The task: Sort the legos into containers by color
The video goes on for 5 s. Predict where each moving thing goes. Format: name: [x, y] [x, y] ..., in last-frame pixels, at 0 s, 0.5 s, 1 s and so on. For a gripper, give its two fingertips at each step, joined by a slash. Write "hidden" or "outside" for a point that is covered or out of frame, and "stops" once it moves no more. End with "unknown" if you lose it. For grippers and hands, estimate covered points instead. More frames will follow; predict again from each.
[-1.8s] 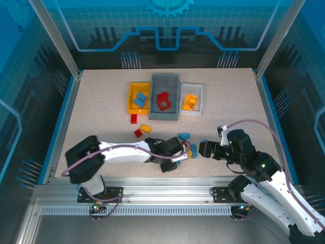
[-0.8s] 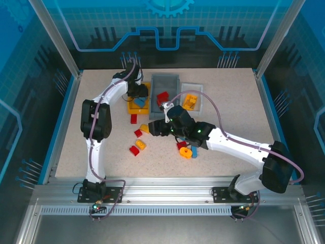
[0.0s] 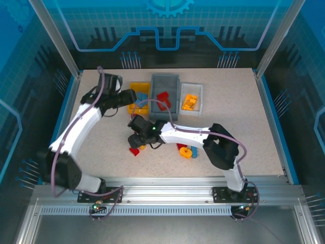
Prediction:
robot's left gripper: [123, 100]/[134, 97] [106, 121]/[117, 117] [103, 130]/[114, 125] [127, 121]/[137, 117] [140, 122]/[150, 120] [133, 129]/[144, 126] [158, 134]/[171, 135] [178, 133]/[190, 142] [176, 133]/[188, 141] [180, 135]/[187, 140] [169, 122]/[177, 126]
robot's right gripper: [134, 142]/[145, 136] [136, 137]/[146, 133] [136, 134]/[141, 133] [152, 113]/[157, 112] [158, 108]/[167, 108] [160, 101]/[170, 101] [186, 120]/[197, 119] [211, 133]/[226, 135] [210, 135]/[225, 137] [210, 136]/[224, 138] [204, 136]/[218, 137]

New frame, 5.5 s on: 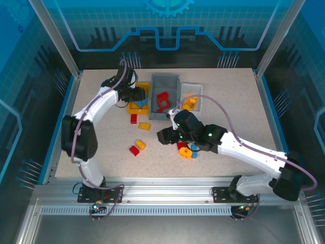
yellow lego brick: [145, 126] [145, 126] hidden [145, 126] [145, 127] hidden hidden [188, 93] stops
robot's left gripper: [135, 98]/[142, 97] [133, 95]/[142, 93] [129, 95]/[140, 92] [115, 110]/[127, 105] [111, 122]/[123, 117] [114, 122]/[126, 117] [156, 114]/[168, 115] [171, 116]/[184, 118] [134, 119]/[149, 118] [126, 126]/[139, 126] [132, 119]/[138, 118]
robot's right gripper: [160, 134]/[171, 129] [149, 133]/[161, 128] [143, 136]/[153, 127] [139, 131]/[148, 121] [140, 130]/[147, 123] [147, 130]/[151, 127] [190, 95]/[194, 95] [187, 89]/[195, 91] [185, 90]/[194, 92] [163, 131]/[173, 128] [162, 130]/[172, 128]

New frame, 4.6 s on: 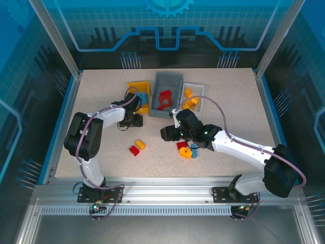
yellow bin: [139, 98] [138, 100] [135, 104] [133, 107] [133, 109] [129, 113] [127, 115] [128, 113] stops
blue lego brick: [144, 96] [143, 98] [139, 102] [137, 106] [136, 108] [133, 112] [131, 114] [132, 111] hidden [133, 110] hidden
long red lego brick: hidden hidden [130, 128] [128, 132] [128, 134] [123, 138] [117, 138] [118, 136] hidden [170, 104] [170, 107]
robot's left gripper: [127, 124]/[138, 124] [133, 119]/[138, 118] [125, 130]/[131, 129] [126, 134]/[131, 133] [125, 134]/[130, 134] [121, 138]/[126, 139] [115, 135]/[120, 136] [115, 135]/[120, 135] [139, 112]/[144, 112] [168, 97]/[172, 97] [164, 100]/[174, 100]
robot's right gripper: [163, 132]/[172, 129] [162, 130]/[172, 127] [163, 129]/[172, 126] [164, 128]/[173, 125] [164, 128]/[173, 125] [164, 128]/[174, 125] [164, 128]/[174, 125] [161, 132]/[170, 130] [170, 126]/[180, 124] [181, 118]/[192, 118] [184, 120]/[195, 121]

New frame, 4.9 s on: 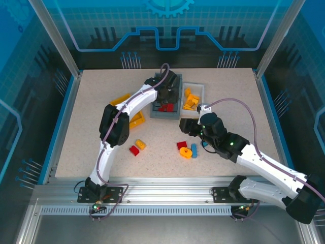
yellow rounded lego brick: [140, 144] [140, 144] [140, 144] [140, 144] [143, 142] [155, 128] [167, 115] hidden hidden [197, 94] [197, 94]
robot's left gripper: [165, 100]/[173, 100] [161, 99]/[173, 100] [155, 138]/[166, 139] [118, 136]/[129, 133] [108, 139]/[120, 135] [109, 139]/[122, 136] [128, 133]/[142, 133] [170, 125]/[184, 128] [179, 133]/[192, 138] [184, 141]/[196, 146] [191, 146]/[202, 149]
robot's right gripper: [183, 119]/[193, 119] [194, 126]/[205, 127] [198, 133]/[209, 134] [150, 155]/[160, 147] [142, 152]/[150, 145] [140, 148]/[146, 143] [157, 133]/[162, 130] [190, 94]/[195, 95] [190, 92]/[198, 94] [200, 87]/[209, 89] [226, 118]/[236, 122]

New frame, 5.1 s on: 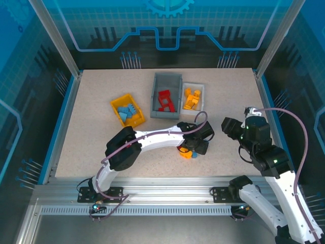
long blue lego brick: [194, 151] [194, 151] [196, 152] [183, 138] [170, 127] [155, 123] [141, 118] [132, 115] [132, 115] hidden [132, 115]
robot's left gripper: [191, 146]/[202, 150] [192, 146]/[202, 149] [196, 149]/[203, 152] [195, 147]/[199, 149] [146, 111]/[150, 110] [126, 109]/[129, 108] [124, 107]/[133, 103] [106, 106]/[117, 100] [115, 121]/[124, 116] [151, 131]/[161, 131] [158, 137]/[169, 138]
robot's right gripper: [226, 119]/[236, 123] [225, 122]/[235, 125] [226, 123]/[236, 126] [228, 124]/[238, 128] [181, 134]/[189, 130] [155, 142]/[163, 137] [139, 153]/[149, 144] [128, 154]/[135, 145] [139, 144]/[143, 141] [157, 104]/[162, 103] [155, 106]/[163, 105]

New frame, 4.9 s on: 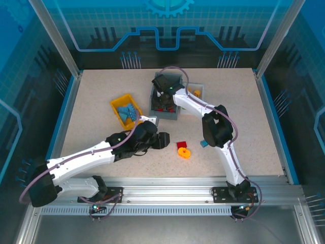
small blue lego piece: [204, 143] [204, 143] [204, 143] hidden hidden hidden hidden hidden hidden hidden [121, 107]
robot's left gripper: [157, 137]/[167, 137] [161, 136]/[172, 137] [193, 132]/[204, 139] [201, 140]/[210, 149] [204, 141]/[208, 145] [174, 115]/[179, 116] [122, 109]/[127, 107] [120, 110]/[129, 106] [128, 100]/[139, 97] [143, 133]/[152, 130] [144, 142]/[153, 139]
robot's right gripper: [156, 106]/[162, 105] [160, 97]/[169, 96] [213, 111]/[223, 114] [232, 130]/[244, 134] [231, 131]/[242, 136] [210, 133]/[218, 130] [169, 143]/[177, 136] [168, 133]/[178, 128] [178, 150]/[192, 145] [179, 158]/[190, 152] [180, 156]/[186, 153]

